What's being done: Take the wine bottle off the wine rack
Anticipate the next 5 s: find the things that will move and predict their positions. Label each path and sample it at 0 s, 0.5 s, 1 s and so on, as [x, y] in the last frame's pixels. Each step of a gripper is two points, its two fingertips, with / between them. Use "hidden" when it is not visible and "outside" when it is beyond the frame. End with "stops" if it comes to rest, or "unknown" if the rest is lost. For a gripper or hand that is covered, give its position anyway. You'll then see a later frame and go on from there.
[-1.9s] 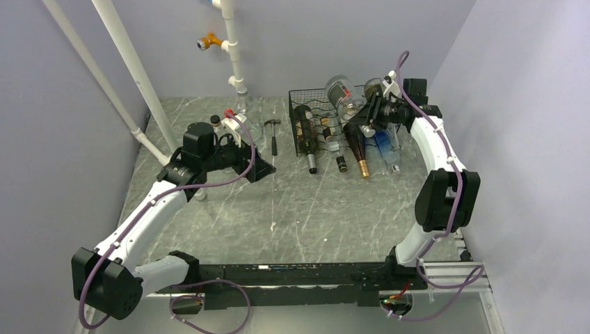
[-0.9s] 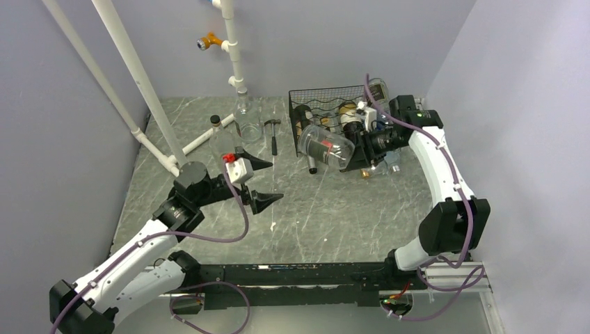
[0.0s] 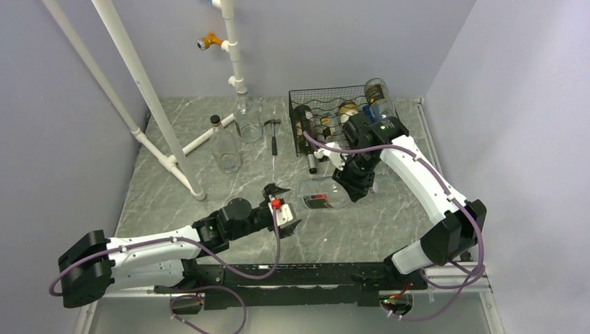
clear bottle with black and red label: [327, 193] [333, 201] [337, 204] [337, 206] [334, 206] [331, 205] [328, 203] stops
robot's left gripper: [290, 190]/[301, 219] [290, 195]/[302, 220] [289, 202]/[301, 219] [302, 205]/[310, 227] [310, 205]/[317, 229] [310, 203]/[317, 225] [309, 203]/[317, 225] [310, 201]/[318, 223] [302, 198]/[315, 223] [297, 197]/[311, 222] [288, 195]/[305, 218]
robot's right gripper: [353, 200]/[355, 193] [359, 204]/[359, 195] [362, 206]/[363, 196] [361, 206]/[360, 196] [356, 204]/[356, 194] [351, 205]/[350, 189] [345, 203]/[343, 184] [332, 198]/[332, 175] [325, 190]/[326, 165] [341, 165]/[349, 141] [351, 169]/[366, 153]

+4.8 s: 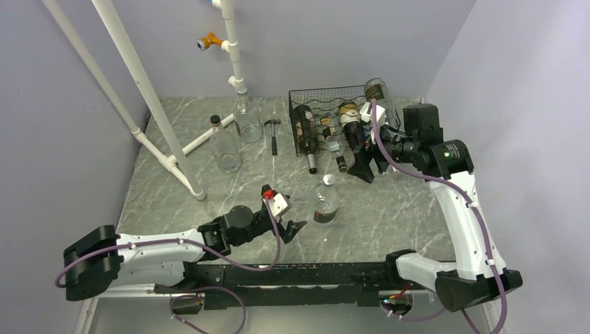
clear bottle with black and red label: [325, 202] [325, 202] [325, 202] [325, 202] [325, 202] [325, 202] [325, 202] [307, 193] [287, 179] [267, 163] [262, 153]
robot's left gripper: [290, 197]/[306, 221] [289, 192]/[307, 214] [296, 185]/[315, 207] [312, 178]/[336, 194] [321, 174]/[345, 185] [319, 178]/[336, 187] [326, 178]/[337, 184] [309, 172]/[319, 176] [277, 155]/[287, 157] [259, 139]/[270, 140] [252, 130]/[262, 131]
robot's right gripper: [347, 170]/[360, 150] [355, 171]/[370, 158] [358, 169]/[372, 156] [358, 170]/[373, 157] [359, 169]/[375, 156] stops

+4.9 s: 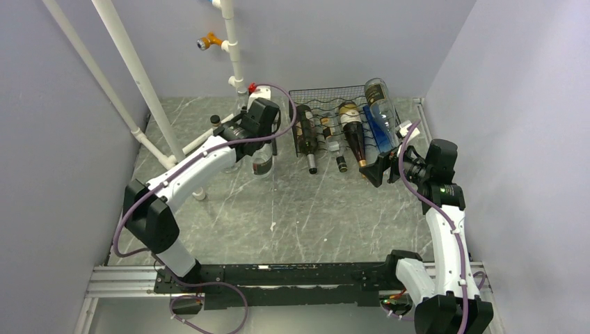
clear bottle with black and red label: [262, 154] [260, 149] [259, 144] stops
robot's left gripper: [252, 131]/[263, 132] [252, 121]/[262, 121] [249, 120]/[259, 120] [248, 118]/[258, 118] [248, 116]/[258, 116] [246, 113]/[258, 113] [241, 105]/[260, 103] [245, 103]/[273, 107] [266, 123]/[287, 136] [273, 134]/[291, 148] [273, 134]/[291, 148]
robot's right gripper: [360, 168]/[378, 156] [361, 168]/[378, 156] [361, 168]/[379, 156] [361, 168]/[379, 157] [361, 168]/[379, 157] [361, 168]/[379, 157] [361, 168]/[379, 156] [362, 168]/[380, 156] [363, 168]/[382, 156] [373, 169]/[390, 158] [377, 169]/[394, 159]

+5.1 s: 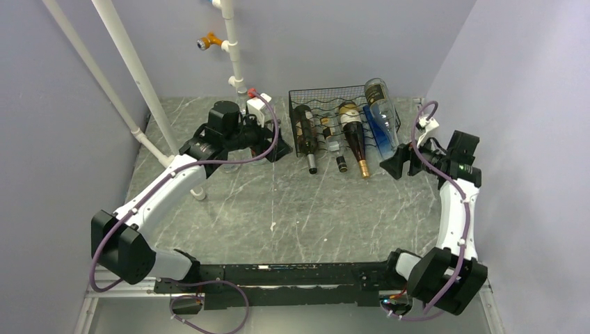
robot's right gripper: [381, 163]/[399, 154] [390, 153]/[410, 144] [388, 146]/[409, 136] [382, 139]/[404, 131] [380, 135]/[401, 131] [377, 133]/[393, 131] [376, 133]/[390, 132] [377, 133]/[389, 132] stops

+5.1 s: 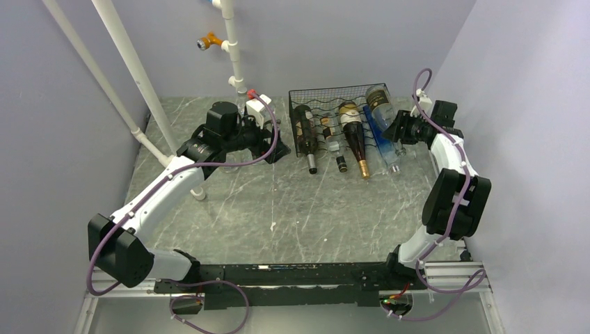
tall clear bottle with dark gold label: [384, 114] [384, 114] [384, 114] [383, 112] [376, 113] [367, 124] [374, 145] [405, 198] [420, 222] stops
robot's right gripper: [382, 134]/[392, 135] [385, 132]/[394, 133] [386, 131]/[394, 133] [385, 129]/[393, 131] [385, 124]/[392, 127] [376, 124]/[377, 124] [350, 141]/[352, 140] [353, 145]/[359, 144] [357, 163]/[370, 152] [393, 193]/[411, 175] [407, 231]/[418, 210]

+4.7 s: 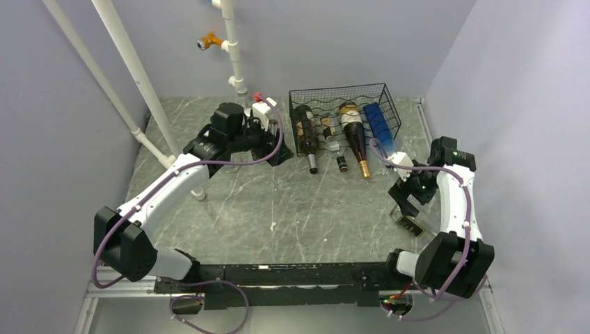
tall clear bottle with dark gold label: [420, 226] [418, 225] [387, 220] [350, 213] [345, 213] [348, 213] [350, 210] [352, 207] [352, 207] [347, 212] [342, 217]
robot's left gripper: [276, 139]/[293, 154] [276, 139]/[293, 154] [275, 139]/[292, 154] [269, 134]/[288, 150] [273, 137]/[291, 153] [278, 139]/[294, 158] [280, 140]/[295, 159] [292, 150]/[303, 171] [314, 167]/[316, 186] [349, 182]/[346, 206] [368, 185]/[365, 203]
robot's right gripper: [403, 214]/[418, 194] [410, 228]/[420, 206] [384, 221]/[385, 203] [329, 217]/[326, 193] [366, 214]/[366, 187] [384, 212]/[379, 188] [385, 213]/[380, 200] [392, 205]/[388, 197] [394, 190]/[390, 180] [383, 196]/[377, 188] [381, 196]/[375, 188]

